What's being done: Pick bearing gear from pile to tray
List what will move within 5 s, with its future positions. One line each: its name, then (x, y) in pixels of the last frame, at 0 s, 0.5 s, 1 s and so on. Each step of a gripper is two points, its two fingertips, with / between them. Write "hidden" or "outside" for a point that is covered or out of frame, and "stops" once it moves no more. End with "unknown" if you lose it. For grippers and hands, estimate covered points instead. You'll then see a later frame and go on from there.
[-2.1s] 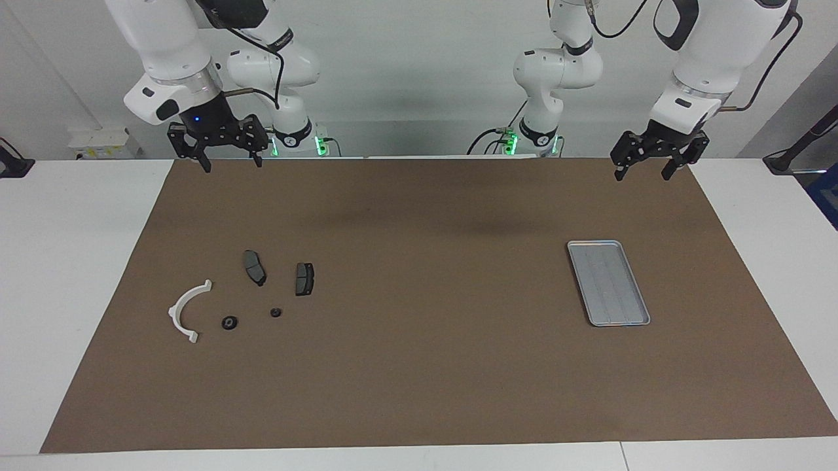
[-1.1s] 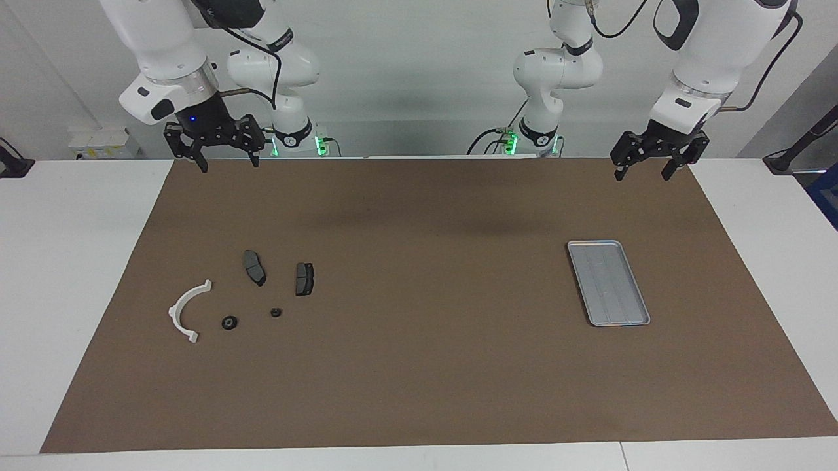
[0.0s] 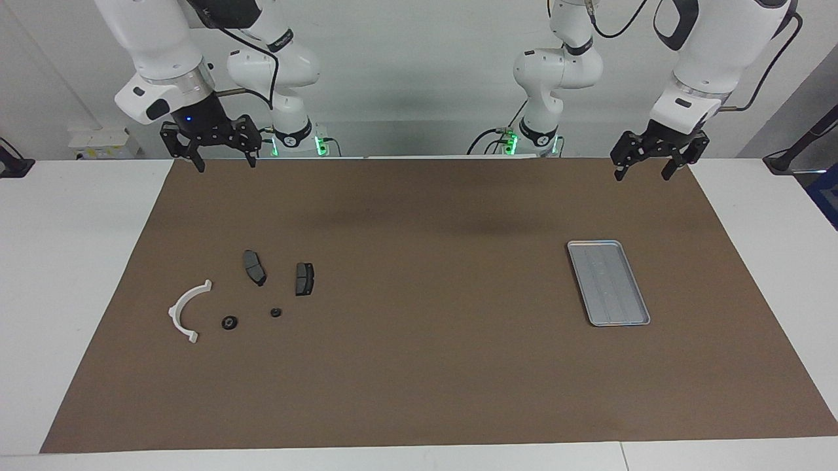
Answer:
robot's right gripper: (204, 168)/(251, 164) (206, 181)/(253, 177) (223, 218)/(265, 219) (237, 256)/(275, 261) (253, 280)/(288, 288) (256, 298)/(290, 306) (256, 309)/(289, 320) (261, 310)/(290, 321) (262, 309)/(288, 320) (266, 313)/(284, 320) (272, 315)/(280, 319)

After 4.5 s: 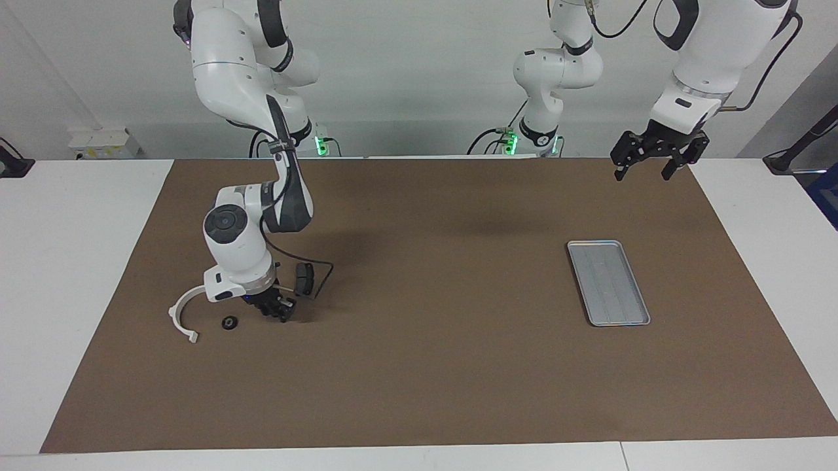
small black bearing gear: (276, 313) (276, 311) (275, 309) (269, 294) (285, 256) (344, 219) (400, 211) (428, 222) (434, 240) (435, 249) (435, 251)
robot's right gripper: (266, 313)/(284, 320) (272, 315)/(280, 319) (271, 314)/(279, 317) (260, 295)/(269, 298) (270, 245)/(281, 248) (336, 216)/(345, 219) (408, 203)/(417, 207) (428, 219)/(435, 223) (427, 240)/(434, 245) (429, 250)/(436, 255) (430, 254)/(437, 258)

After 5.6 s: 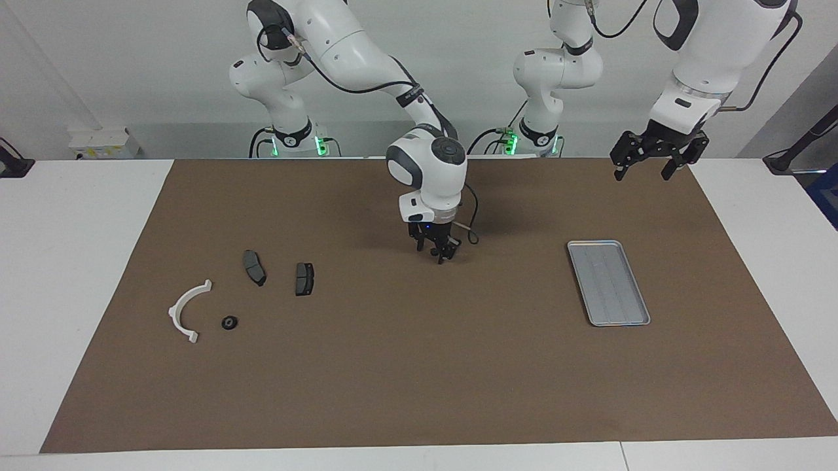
robot's left gripper: (621, 177)/(665, 176) (622, 177)/(666, 176) (622, 178)/(666, 176) (569, 195)/(610, 194) (504, 249)/(541, 247) (444, 266)/(480, 262) (423, 257)/(457, 252) (415, 252)/(449, 248) (418, 253)/(450, 249) (420, 254)/(450, 250) (425, 255)/(445, 252)
robot's right gripper: (422, 251)/(441, 262) (409, 247)/(437, 265) (374, 242)/(406, 260) (314, 243)/(354, 254) (245, 257)/(289, 260) (208, 277)/(251, 281) (208, 296)/(247, 304) (208, 309)/(244, 320) (211, 314)/(245, 327) stops

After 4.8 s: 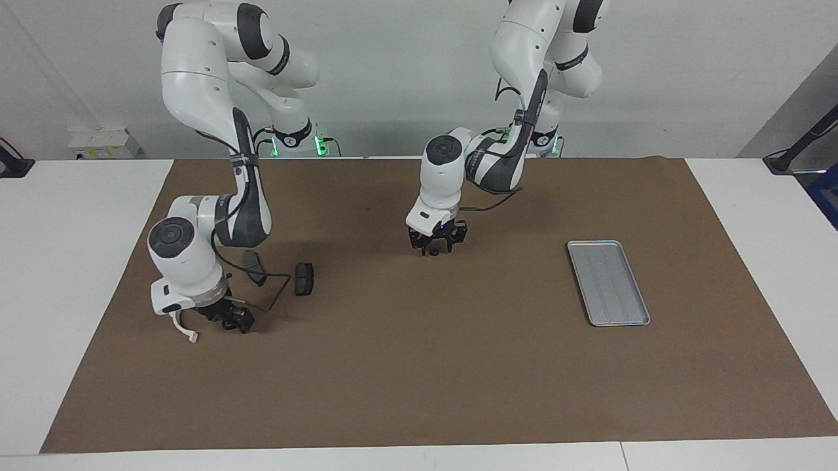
small black bearing gear: (435, 251) (441, 251) (451, 250) (543, 256) (624, 259) (621, 260) (609, 262) (600, 264) stops
larger black bearing gear: (229, 322) (229, 322) (229, 322) (229, 322) (238, 317) (235, 299) (282, 271) (340, 242) (384, 220) (419, 216) (428, 230)
robot's left gripper: (423, 255)/(447, 251) (431, 255)/(439, 254) (441, 254)/(449, 253) (534, 257)/(544, 256) (639, 260)/(649, 260) (617, 263)/(626, 263) (606, 266)/(615, 266) (596, 267)/(605, 267) (596, 267)/(605, 267) (591, 265)/(615, 266) (592, 266)/(618, 267)
robot's right gripper: (213, 318)/(243, 330) (218, 322)/(243, 331) (223, 324)/(237, 329) (224, 324)/(237, 329) (232, 317)/(245, 321) (223, 300)/(239, 303) (259, 268)/(276, 270) (330, 242)/(345, 245) (376, 221)/(391, 226) (419, 214)/(433, 218) (421, 231)/(434, 236)

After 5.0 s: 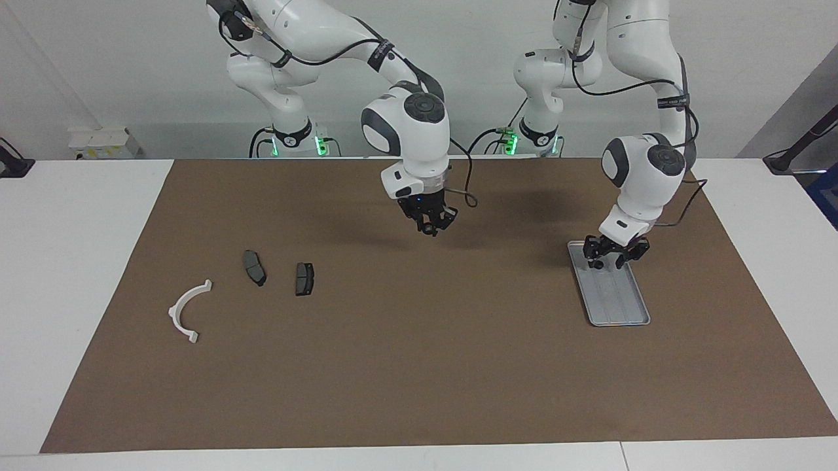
larger black bearing gear: (428, 229) (432, 249) (431, 256) stops
robot's left gripper: (592, 266)/(618, 267) (594, 268)/(619, 268) (594, 268)/(619, 269) (594, 268)/(619, 269) (594, 268)/(619, 269) (594, 270)/(619, 270) (594, 270)/(619, 270) (542, 268)/(570, 266) (470, 256)/(506, 251) (420, 244)/(454, 239) (405, 261)/(440, 256)
robot's right gripper: (421, 230)/(434, 235) (425, 252)/(437, 257) (426, 258)/(438, 263) (424, 261)/(436, 266) (425, 262)/(437, 267) (418, 259)/(443, 269) (400, 264)/(432, 278) (343, 265)/(381, 276) (273, 263)/(316, 267) (233, 259)/(279, 260) (218, 260)/(264, 260)

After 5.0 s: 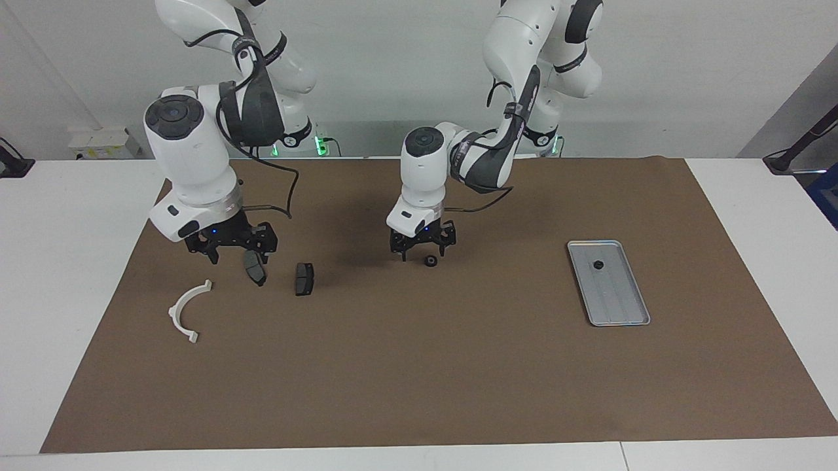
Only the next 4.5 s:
larger black bearing gear: (431, 260) (431, 260) (431, 260) (431, 260) (431, 260) (432, 259) (467, 259) (583, 268) (634, 270) (628, 278)
robot's left gripper: (405, 260)/(440, 255) (420, 270)/(454, 263) (422, 271)/(455, 265) (418, 268)/(451, 263) (418, 268)/(450, 263) (422, 267)/(439, 264) (434, 261)/(447, 259) (578, 274)/(593, 272) (642, 268)/(657, 267) (622, 283)/(636, 283)
robot's right gripper: (218, 260)/(264, 260) (217, 260)/(263, 260) (217, 260)/(263, 260) (216, 258)/(263, 258) (220, 248)/(266, 249) (215, 242)/(261, 242) (213, 238)/(259, 237) (204, 193)/(253, 191) (203, 179)/(253, 176) (208, 189)/(257, 186)

